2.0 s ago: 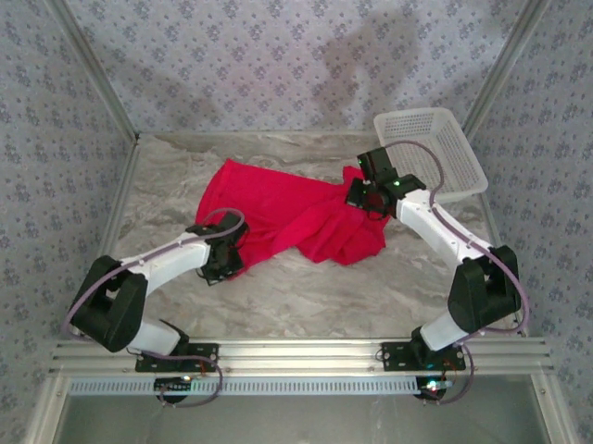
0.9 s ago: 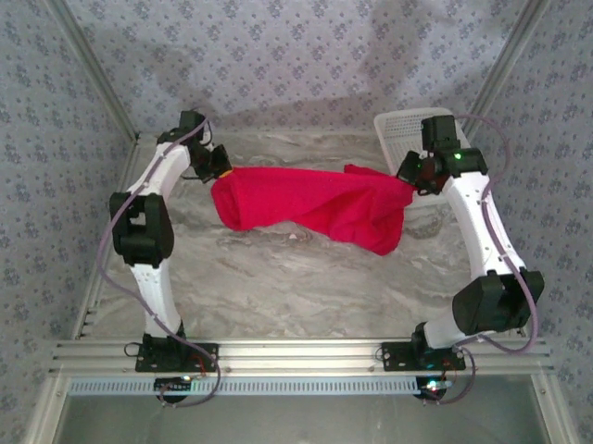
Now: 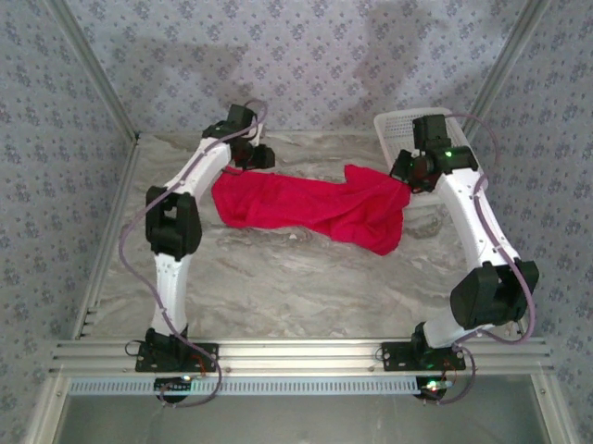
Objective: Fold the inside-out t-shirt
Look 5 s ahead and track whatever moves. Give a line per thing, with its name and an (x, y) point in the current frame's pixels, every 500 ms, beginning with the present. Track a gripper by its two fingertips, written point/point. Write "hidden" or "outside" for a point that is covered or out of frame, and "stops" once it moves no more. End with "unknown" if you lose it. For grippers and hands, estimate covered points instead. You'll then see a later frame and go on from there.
red t-shirt: (320, 205) (320, 205) (320, 205) (318, 183) (309, 122) (289, 140) (284, 165) (290, 144) (292, 164) (293, 189) (293, 176)
robot's left gripper: (260, 165)/(270, 164) (261, 172)/(271, 173) (266, 182)/(270, 182) (261, 159)/(261, 159) (156, 33)/(156, 33) (140, 63)/(140, 63) (157, 89)/(157, 89) (139, 71)/(139, 71) (102, 55)/(102, 55) (142, 107)/(142, 107) (166, 84)/(166, 84)
robot's right gripper: (403, 175)/(403, 175) (397, 176)/(397, 176) (396, 177)/(396, 177) (397, 171)/(397, 171) (468, 77)/(468, 77) (437, 95)/(437, 95) (415, 112)/(415, 112) (442, 90)/(442, 90) (479, 84)/(479, 84) (461, 113)/(461, 113) (404, 73)/(404, 73)

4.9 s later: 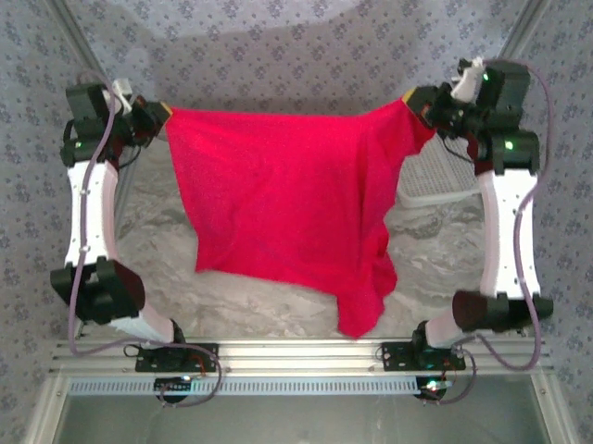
red t-shirt: (295, 203) (289, 101) (291, 190) (287, 221) (289, 226) (290, 226) (290, 226) (291, 227) (291, 227) (291, 226) (295, 223)
robot's left gripper: (169, 112)/(169, 112) (143, 47)/(143, 47) (179, 219)/(179, 219) (181, 268)/(187, 258) (187, 221)/(194, 213) (216, 185)/(220, 181) (179, 190)/(181, 186) (206, 175)/(217, 170) (197, 188)/(207, 185) (198, 181)/(198, 181) (177, 167)/(180, 164)
robot's right gripper: (408, 98)/(408, 98) (418, 59)/(418, 59) (369, 219)/(369, 219) (357, 274)/(369, 280) (352, 207)/(371, 217) (339, 186)/(355, 195) (353, 205)/(368, 214) (335, 183)/(351, 191) (305, 180)/(321, 186) (328, 191)/(337, 196) (335, 192)/(344, 197)

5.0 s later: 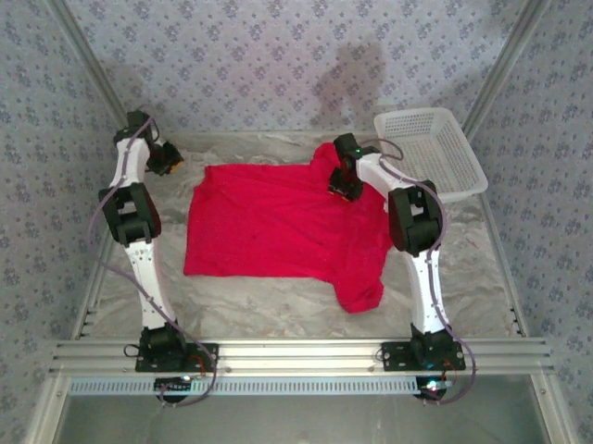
red t-shirt: (295, 223) (295, 223) (291, 220) (290, 220) (290, 220) (290, 220) (290, 220) (290, 220) (288, 219) (285, 216) (284, 214)
robot's left gripper: (177, 167)/(180, 164) (216, 182)/(223, 178) (209, 183)/(214, 179) (178, 177)/(182, 171) (213, 144)/(219, 142) (197, 160)/(206, 160) (198, 167)/(205, 167) (198, 167)/(198, 167) (182, 160)/(182, 160) (180, 151)/(183, 144) (195, 157)/(209, 148)
robot's right gripper: (335, 192)/(344, 197) (328, 190)/(339, 194) (335, 196)/(345, 200) (338, 196)/(347, 200) (309, 182)/(321, 185) (304, 183)/(316, 186) (305, 181)/(318, 185) (307, 182)/(317, 185) (326, 199)/(335, 202) (324, 199)/(335, 202) (322, 175)/(336, 182)

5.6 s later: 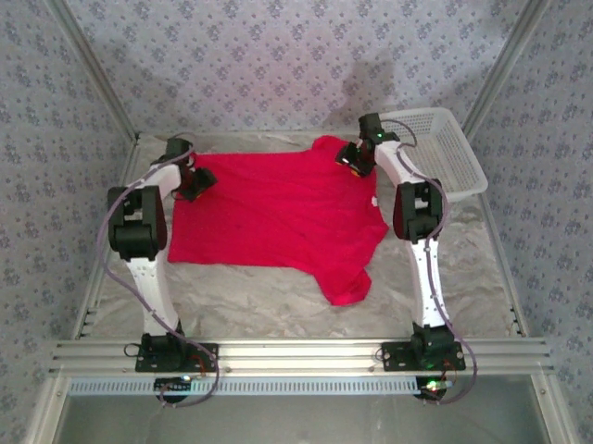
red t-shirt: (283, 212) (266, 208) (266, 208) (266, 208) (267, 209) (269, 210) (272, 212) (274, 215) (267, 211) (262, 207) (265, 200)
robot's left gripper: (200, 194)/(212, 184) (191, 196)/(205, 188) (208, 239)/(222, 229) (228, 220)/(241, 210) (276, 190)/(288, 182) (276, 192)/(289, 185) (265, 189)/(281, 183) (207, 212)/(219, 200) (185, 212)/(200, 195) (183, 227)/(205, 206) (183, 243)/(202, 223)
robot's right gripper: (340, 162)/(352, 170) (331, 158)/(344, 166) (348, 256)/(354, 258) (346, 271)/(359, 275) (354, 279)/(354, 279) (362, 314)/(362, 314) (354, 271)/(369, 281) (327, 186)/(339, 192) (339, 175)/(350, 181) (316, 199)/(332, 204) (337, 234)/(352, 241)

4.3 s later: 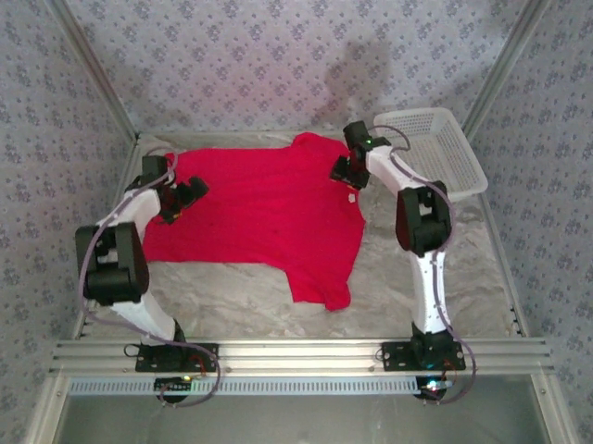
red t-shirt: (261, 209) (264, 203) (267, 196) stops
robot's left gripper: (180, 212)/(203, 192) (182, 248)/(202, 226) (194, 223)/(213, 205) (162, 240)/(179, 224) (153, 250)/(166, 234) (150, 234)/(159, 219) (156, 230)/(163, 217) (153, 223)/(159, 211) (157, 218)/(157, 218) (150, 209)/(150, 209) (149, 214)/(149, 214)
robot's right gripper: (335, 179)/(348, 185) (324, 244)/(339, 249) (348, 214)/(362, 221) (342, 200)/(359, 206) (342, 234)/(358, 238) (339, 238)/(355, 242) (338, 239)/(354, 243) (335, 238)/(351, 242) (337, 241)/(351, 244) (339, 263)/(357, 267) (351, 251)/(352, 251)

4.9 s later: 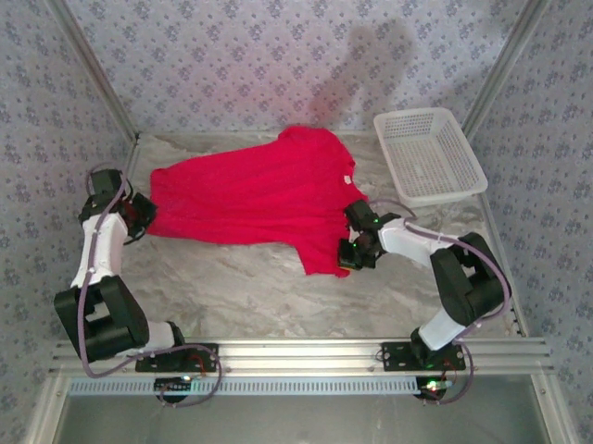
red t-shirt: (265, 195) (270, 187) (280, 204) (281, 207) (281, 207) (281, 207) (278, 200) (273, 188) (255, 159) (266, 193) (274, 229)
robot's left gripper: (151, 217)/(151, 217) (142, 184)/(143, 182) (178, 192)/(179, 191) (185, 216)/(189, 212) (183, 227)/(195, 216) (185, 221)/(196, 212) (190, 217)/(194, 213) (185, 202)/(185, 202) (91, 119)/(91, 119) (77, 105)/(77, 105) (109, 111)/(109, 111)
robot's right gripper: (342, 265)/(343, 266) (379, 181)/(379, 181) (379, 195)/(379, 195) (383, 213)/(383, 213) (380, 210)/(380, 210) (375, 207)/(375, 207) (372, 206)/(372, 206) (372, 200)/(372, 200) (410, 129)/(410, 129) (442, 125)/(442, 125) (417, 116)/(417, 116)

